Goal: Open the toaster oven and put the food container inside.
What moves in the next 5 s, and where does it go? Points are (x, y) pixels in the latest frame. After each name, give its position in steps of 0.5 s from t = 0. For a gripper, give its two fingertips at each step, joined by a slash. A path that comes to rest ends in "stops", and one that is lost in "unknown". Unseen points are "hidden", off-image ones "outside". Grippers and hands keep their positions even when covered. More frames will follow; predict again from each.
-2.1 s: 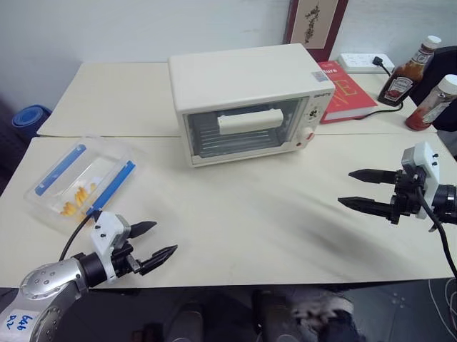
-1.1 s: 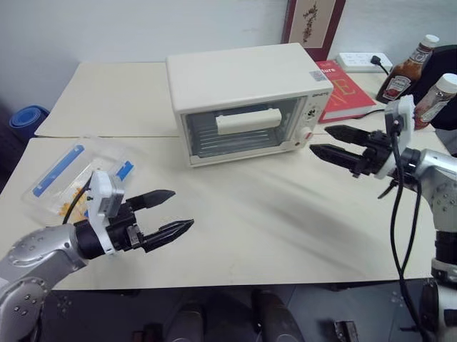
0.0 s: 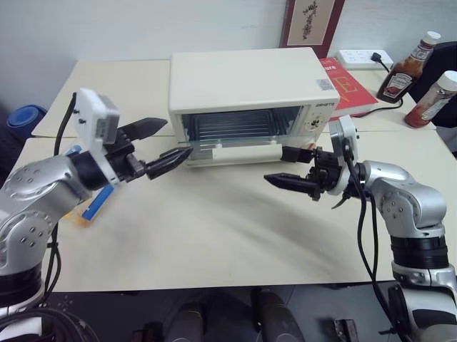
glass oven door with white handle: (243, 148) (246, 166) (245, 180) (243, 191) stops
clear food container with blue clips and fries: (81, 182) (81, 182) (81, 182) (81, 182) (81, 182) (81, 182) (81, 182) (81, 182) (82, 180) (87, 171) (107, 171)
left gripper: (168, 121)/(193, 148) (198, 138)/(206, 147) (208, 178)/(212, 181) (186, 199)/(188, 204) (121, 193)/(120, 203) (56, 187)/(51, 202) (48, 191)/(41, 207) (58, 201)/(51, 216) (80, 194)/(71, 211) (71, 192)/(68, 199) (76, 193)/(74, 199)
right gripper: (276, 152)/(264, 177) (277, 172)/(267, 200) (298, 179)/(289, 212) (306, 178)/(302, 215) (280, 169)/(283, 205) (254, 161)/(263, 195) (252, 158)/(259, 192) (254, 157)/(259, 190) (256, 158)/(260, 191) (264, 160)/(266, 194) (282, 162)/(282, 197)

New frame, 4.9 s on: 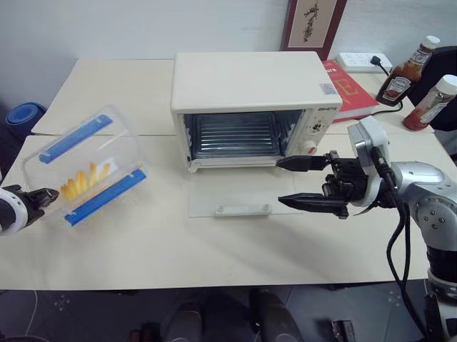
white toaster oven: (253, 108) (253, 108) (270, 108) (266, 108) (262, 108) (262, 108) (262, 108) (259, 106) (256, 105) stops
glass oven door with white handle: (243, 191) (243, 191) (253, 189) (251, 189) (248, 189) (248, 189) (248, 189) (246, 188) (242, 188) (242, 188) (243, 177)
clear food container with blue clips and fries: (87, 166) (184, 190) (239, 167) (247, 171) (250, 176) (250, 176) (249, 172) (244, 135) (241, 129) stops
left gripper: (59, 192)/(56, 197) (147, 195)/(142, 207) (199, 173)/(198, 179) (208, 169)/(206, 175) (216, 152)/(214, 157) (200, 169)/(203, 176) (217, 202)/(219, 204) (226, 160)/(227, 162) (210, 148)/(211, 151) (159, 170)/(161, 208) (146, 155)/(150, 191)
right gripper: (276, 164)/(278, 199) (306, 157)/(301, 191) (326, 174)/(318, 208) (322, 172)/(311, 204) (316, 180)/(303, 209) (303, 207)/(302, 211) (279, 207)/(278, 210) (273, 167)/(272, 169) (279, 159)/(278, 162) (300, 224)/(298, 227) (307, 186)/(300, 192)

